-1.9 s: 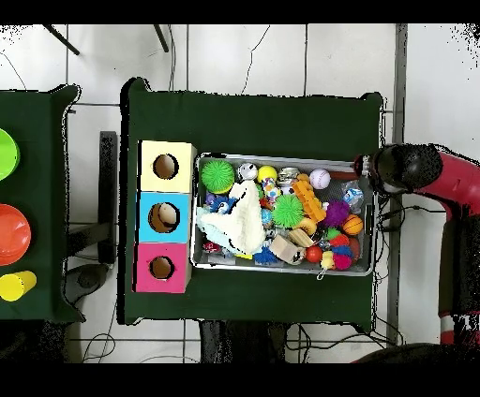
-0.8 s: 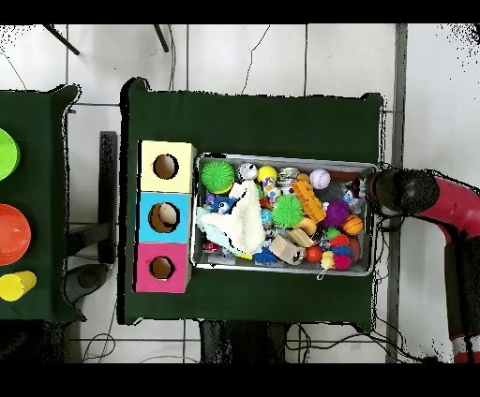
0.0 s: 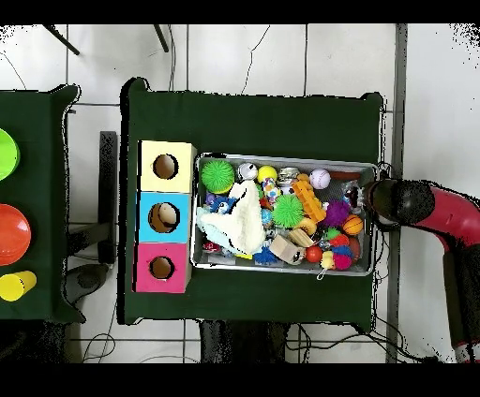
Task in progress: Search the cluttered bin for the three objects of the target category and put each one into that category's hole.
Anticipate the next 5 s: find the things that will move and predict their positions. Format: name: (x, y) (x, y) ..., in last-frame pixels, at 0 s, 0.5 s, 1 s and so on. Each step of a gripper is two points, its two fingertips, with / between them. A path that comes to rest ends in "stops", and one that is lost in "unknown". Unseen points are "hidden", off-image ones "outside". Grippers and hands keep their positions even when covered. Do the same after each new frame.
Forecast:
gripper: (354, 194)/(368, 193) (353, 199)/(367, 198) (351, 201)/(364, 201) (345, 201)/(358, 200) stops

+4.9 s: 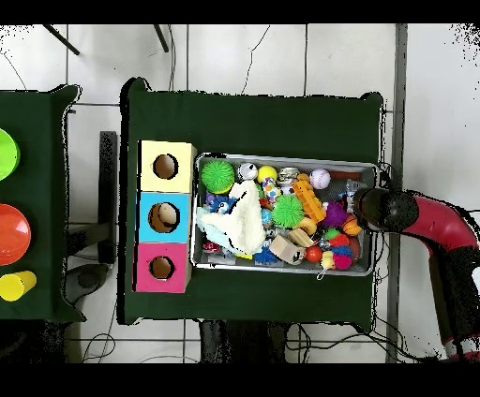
blue and white ball in clear plastic wrap: (353, 196) (353, 196) (353, 196) (353, 196) (353, 196) (352, 196) (352, 196) (351, 195) (346, 194) (342, 194) (341, 193)
gripper: (345, 200)/(358, 199) (345, 200)/(357, 199) (345, 200)/(358, 199) (345, 200)/(358, 199) (345, 200)/(358, 199) (344, 200)/(357, 199) (344, 200)/(357, 199) (344, 200)/(357, 199) (340, 199)/(353, 197) (337, 197)/(350, 195) (338, 197)/(348, 195)

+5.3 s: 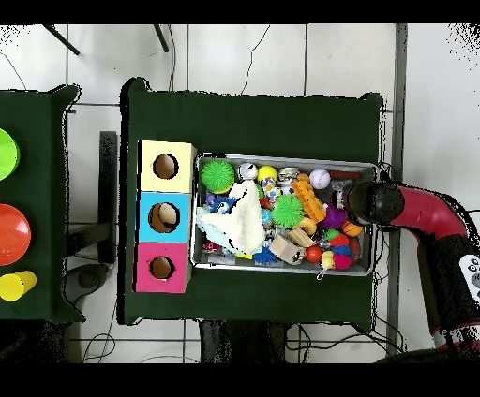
blue and white ball in clear plastic wrap: (341, 193) (341, 193) (344, 193) (354, 188) (359, 183) (339, 185) (302, 197) (283, 204) (270, 199) (259, 204) hidden
gripper: (339, 196)/(348, 195) (339, 197)/(348, 195) (343, 196)/(352, 195) (355, 192)/(365, 191) (360, 184)/(371, 183) (336, 188)/(347, 186) (305, 203)/(315, 200) (282, 212)/(292, 209) (268, 211)/(278, 208) (251, 219)/(262, 216) (238, 232)/(248, 230)

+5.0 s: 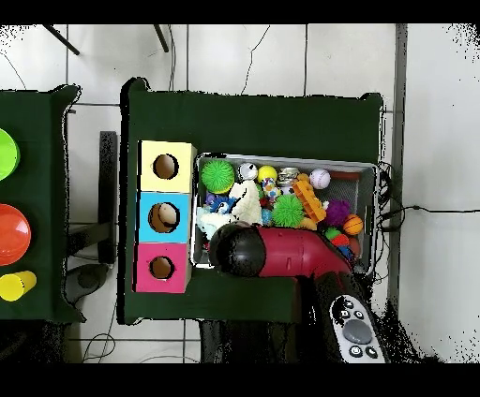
blue and white ball in clear plastic wrap: hidden hidden (207, 249) (197, 255) (187, 262) (178, 263) (177, 256) (177, 252) hidden hidden hidden
gripper: (238, 232)/(248, 230) (224, 246)/(234, 244) (203, 259)/(214, 257) (195, 265)/(206, 264) (186, 271)/(197, 271) (175, 274)/(186, 273) (176, 263)/(186, 263) (177, 258)/(187, 258) stops

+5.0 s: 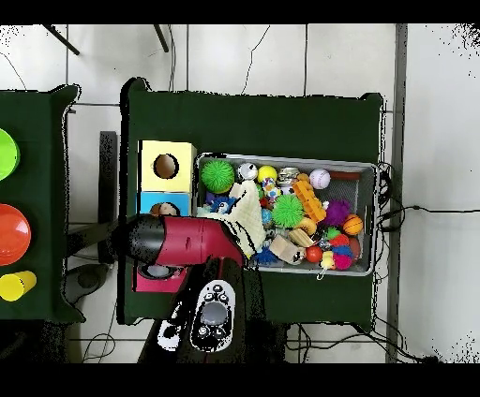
blue and white ball in clear plastic wrap: hidden hidden hidden hidden hidden (192, 183) (194, 186) (192, 196) (185, 203) (183, 208) (182, 211)
gripper: (176, 256)/(186, 257) (177, 256)/(187, 256) (182, 235)/(193, 235) (179, 217)/(190, 217) (178, 210)/(190, 211) (187, 192)/(198, 193) (192, 194)/(203, 195) (191, 204)/(201, 205) (185, 209)/(196, 209) (184, 215)/(195, 215) (184, 216)/(195, 217)

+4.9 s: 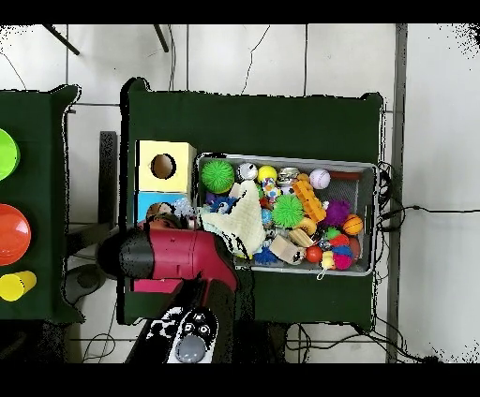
blue and white ball in clear plastic wrap: (182, 209) (183, 217) (184, 223) (182, 226) (177, 229) (175, 222) (171, 216) (160, 217) (149, 220) (150, 219) (159, 218)
gripper: (184, 216)/(195, 217) (184, 225)/(194, 226) (184, 228)/(193, 229) (183, 231)/(192, 231) (180, 238)/(190, 238) (180, 226)/(191, 227) (178, 222)/(188, 222) (161, 226)/(170, 226) (148, 226)/(158, 225) (152, 225)/(162, 224) (162, 224)/(172, 224)

